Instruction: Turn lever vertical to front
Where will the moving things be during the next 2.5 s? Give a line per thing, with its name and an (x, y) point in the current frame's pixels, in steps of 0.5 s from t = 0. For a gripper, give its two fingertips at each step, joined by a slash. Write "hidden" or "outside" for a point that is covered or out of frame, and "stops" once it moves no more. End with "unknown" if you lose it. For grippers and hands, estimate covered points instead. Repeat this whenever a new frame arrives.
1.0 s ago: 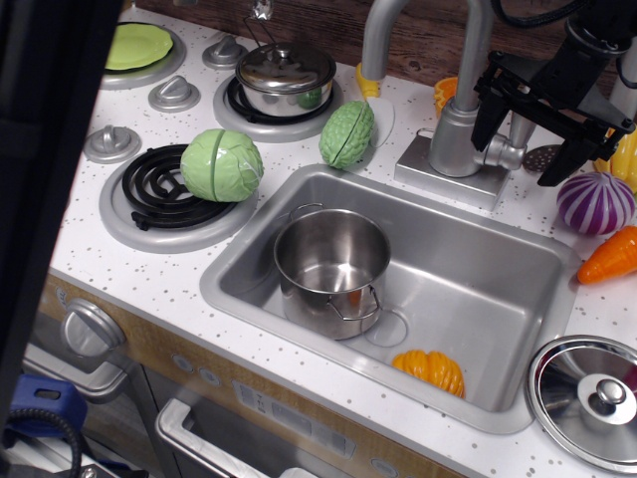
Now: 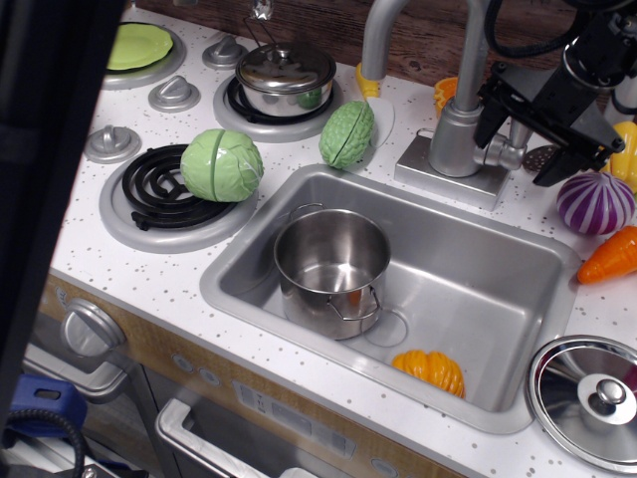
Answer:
gray faucet lever: (521, 126) (521, 126) (521, 126) (519, 130) (514, 145) (510, 158)
black gripper: (480, 145)/(540, 183) (490, 114)/(551, 153) (503, 97)/(544, 122) (508, 107)/(541, 126) (499, 136)/(532, 151) (491, 160)/(525, 173)

